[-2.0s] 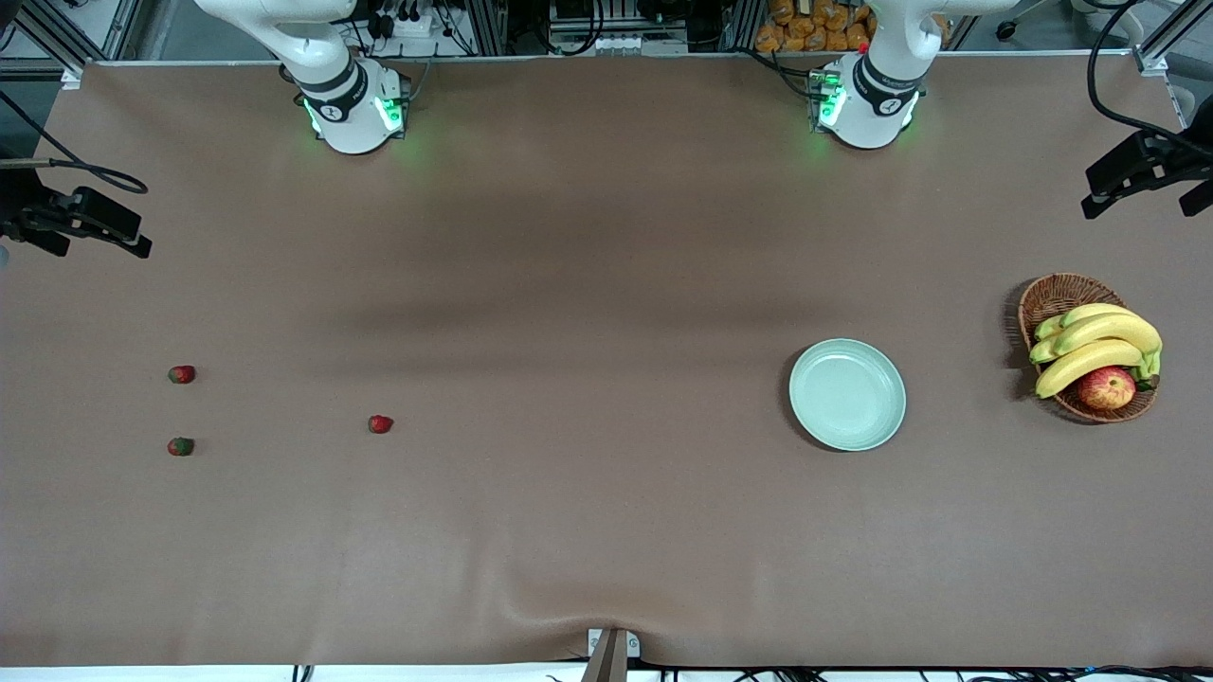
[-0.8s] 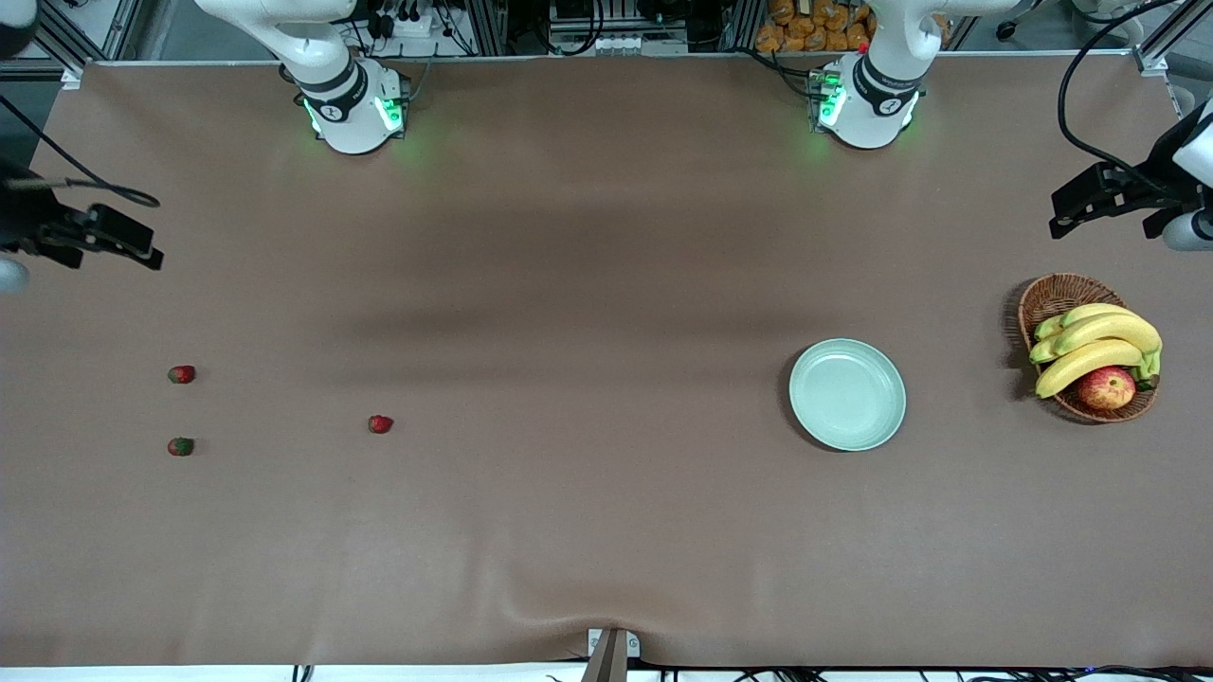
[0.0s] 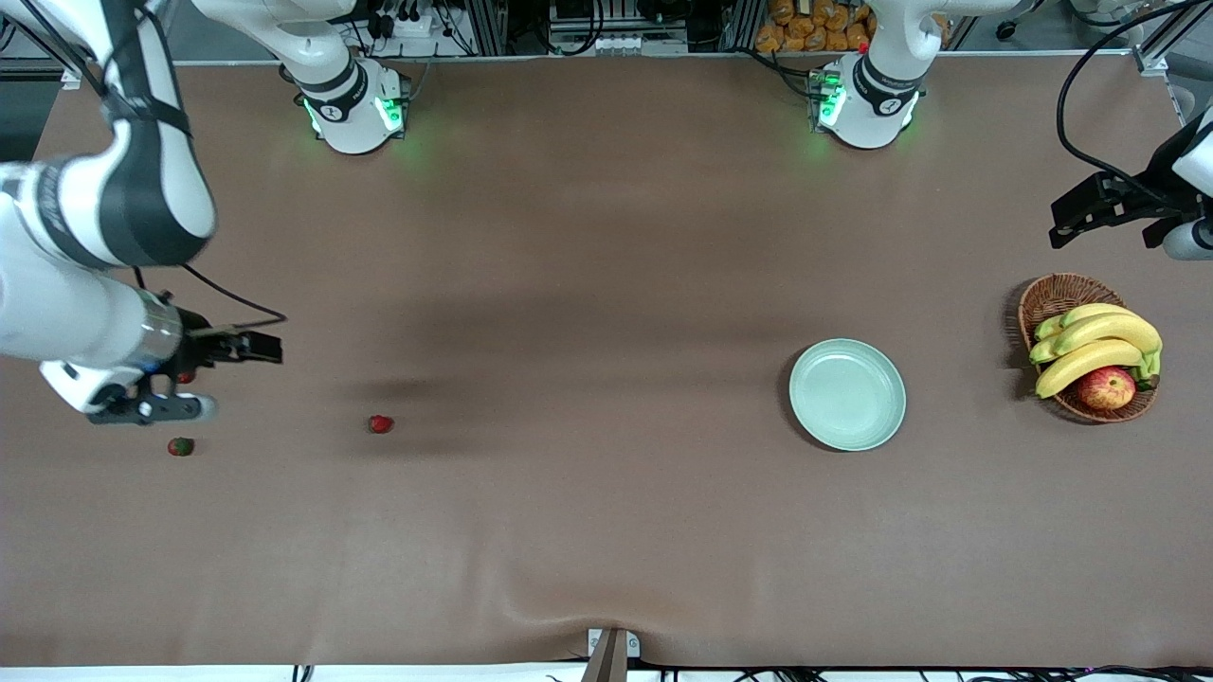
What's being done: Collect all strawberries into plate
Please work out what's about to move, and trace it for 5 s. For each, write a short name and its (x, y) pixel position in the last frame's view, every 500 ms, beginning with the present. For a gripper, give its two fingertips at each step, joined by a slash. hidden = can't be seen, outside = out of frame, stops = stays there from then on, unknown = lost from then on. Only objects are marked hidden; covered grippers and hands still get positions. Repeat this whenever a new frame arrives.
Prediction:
robot's left gripper: (1056, 242)/(1142, 240) (1055, 244)/(1141, 242) (1061, 246)/(1147, 243) (1054, 246)/(1139, 244) (1049, 247)/(1133, 245) (1048, 247)/(1132, 245) (1047, 247)/(1132, 245) (1045, 247)/(1128, 245) (1041, 248)/(1125, 246) (1033, 257)/(1115, 256) (991, 286)/(1068, 285)
robot's right gripper: (214, 359)/(277, 355) (285, 417)/(341, 414) (338, 438)/(388, 442) (364, 416)/(412, 418) (357, 417)/(406, 419) (356, 422)/(405, 424) (369, 423)/(397, 424) (375, 425)/(394, 425) (388, 444)/(408, 443) (482, 425)/(502, 420) (574, 396)/(594, 393)

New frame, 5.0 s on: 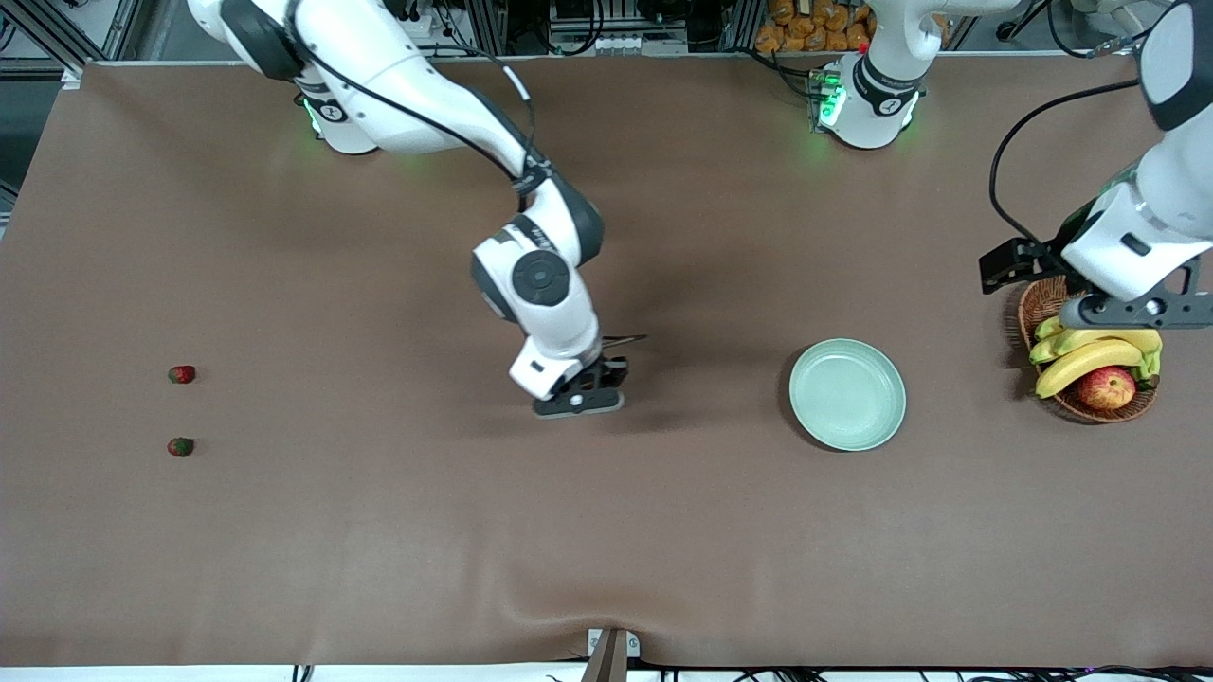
robot's left gripper: (988, 288)/(1065, 287) (957, 317)/(1030, 318) (913, 348)/(981, 351) (782, 385)/(843, 378) (671, 399)/(723, 389) (632, 392)/(675, 384) (636, 392)/(673, 384) (654, 395)/(673, 392) (794, 422)/(817, 420) (831, 402)/(852, 401) (849, 413)/(906, 409)
robot's right gripper: (582, 395)/(602, 393) (639, 388)/(658, 384) (643, 390)/(676, 383) (598, 409)/(652, 404) (461, 447)/(518, 445) (285, 451)/(340, 457) (140, 452)/(195, 450) (145, 456)/(199, 445) (141, 451)/(192, 432) (142, 456)/(193, 436) (164, 454)/(184, 446)

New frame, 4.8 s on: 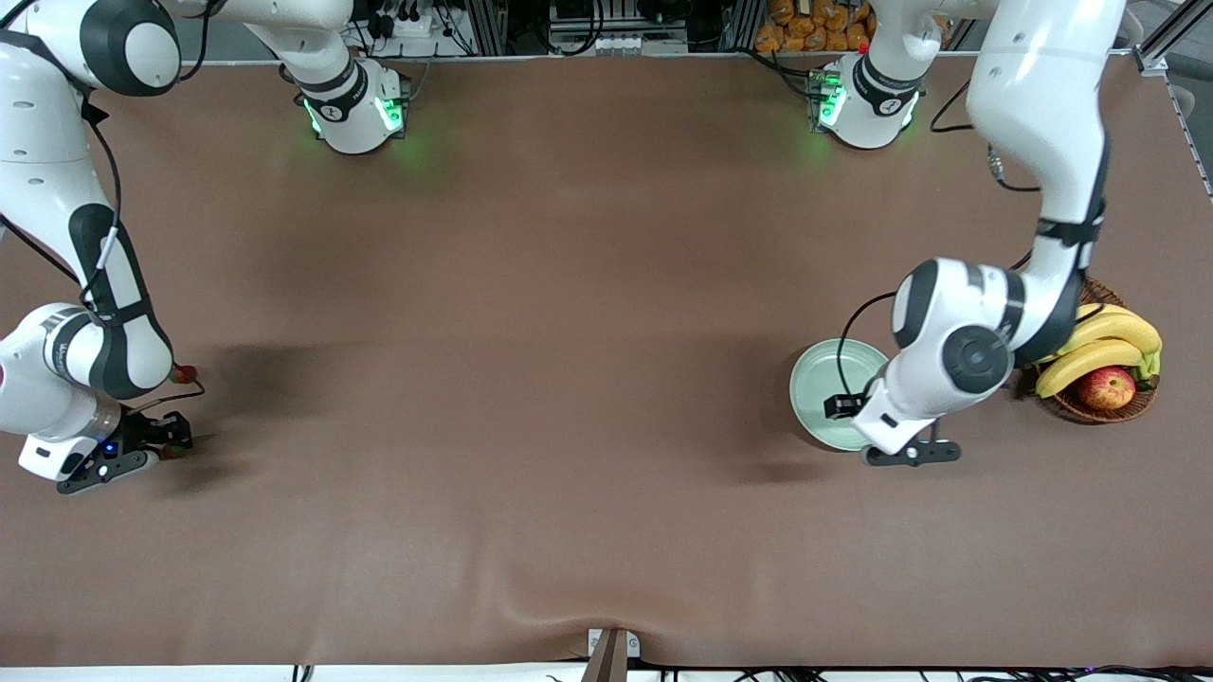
strawberry with green top: (174, 449) (184, 473) (354, 497) hidden (620, 413) (620, 413) (620, 413) hidden hidden hidden hidden
robot's left gripper: (838, 414)/(883, 411) (884, 391)/(947, 385) (920, 361)/(987, 352) (941, 354)/(1007, 342) (918, 357)/(983, 348) (822, 374)/(880, 361) (681, 417)/(731, 396) (615, 430)/(661, 412) (605, 426)/(639, 413) stops
robot's right gripper: (156, 454)/(188, 442) (176, 476)/(196, 467) (338, 507)/(355, 492) (527, 449)/(544, 437) (602, 409)/(625, 393) (500, 467)/(550, 444) (315, 462)/(368, 458) (210, 421)/(259, 422) (142, 384)/(189, 384) (138, 368)/(185, 365) (152, 380)/(198, 377)

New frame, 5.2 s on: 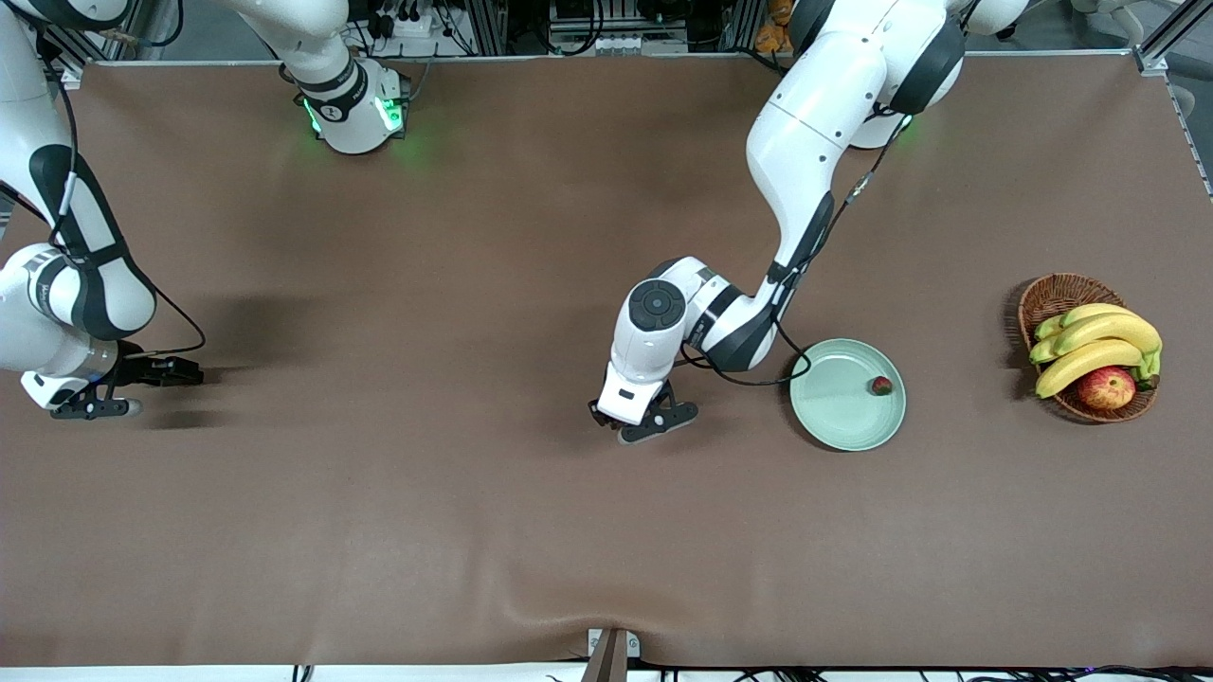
robot's left gripper: (611, 425)/(634, 416) (614, 424)/(630, 418) (630, 441)/(646, 434) (765, 439)/(783, 433) (881, 394)/(899, 391) (864, 396)/(882, 394) (835, 402)/(878, 394) (725, 406)/(774, 387) (644, 430)/(688, 409) (628, 429)/(667, 413) (636, 423)/(651, 417)
robot's right gripper: (159, 379)/(199, 376) (178, 372)/(194, 371) (194, 422)/(212, 418) (310, 466)/(329, 456) (521, 424)/(538, 415) (621, 397)/(636, 388) (619, 412)/(651, 393) (544, 447)/(597, 427) (430, 466)/(490, 455) (322, 444)/(386, 437) (145, 380)/(221, 374)

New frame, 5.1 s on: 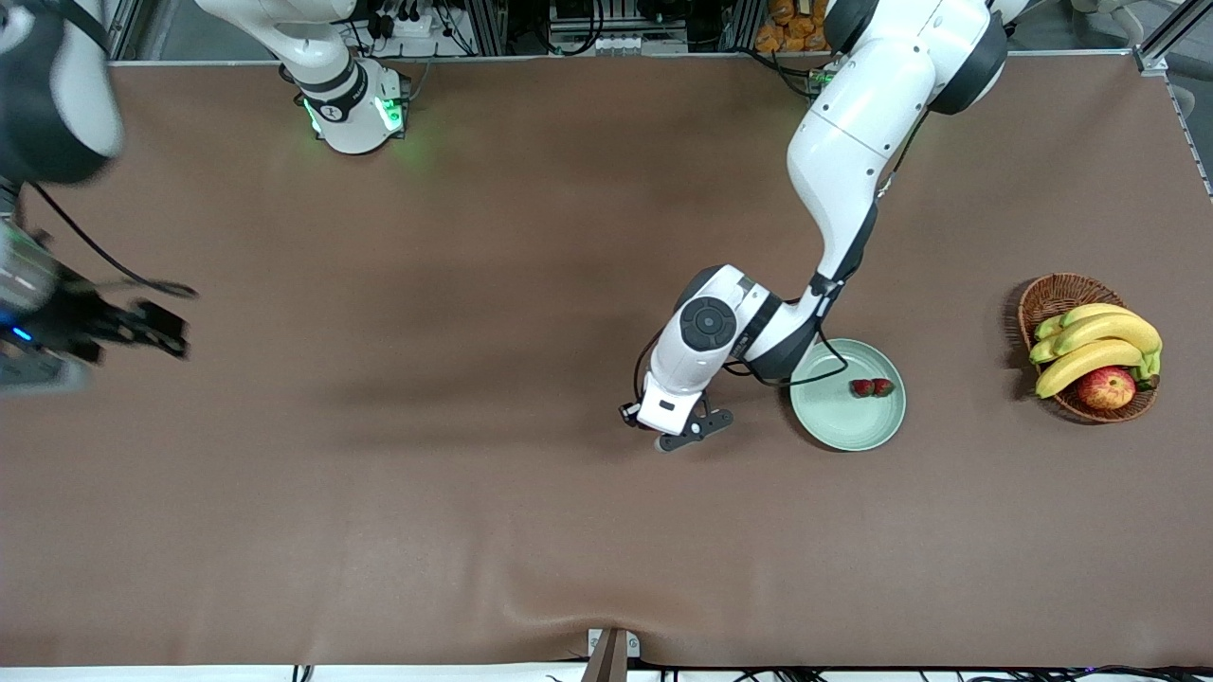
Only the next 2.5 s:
robot's left gripper: (641, 423)/(657, 417) (751, 426)/(768, 416) (813, 400)/(829, 390) (833, 413)/(884, 384) (943, 356)/(1011, 329) (1037, 285)/(1123, 274)
robot's right gripper: (101, 352)/(179, 348) (48, 258)/(127, 257) (37, 247)/(111, 248) (24, 244)/(102, 247) (27, 243)/(105, 245) (36, 242)/(116, 242)

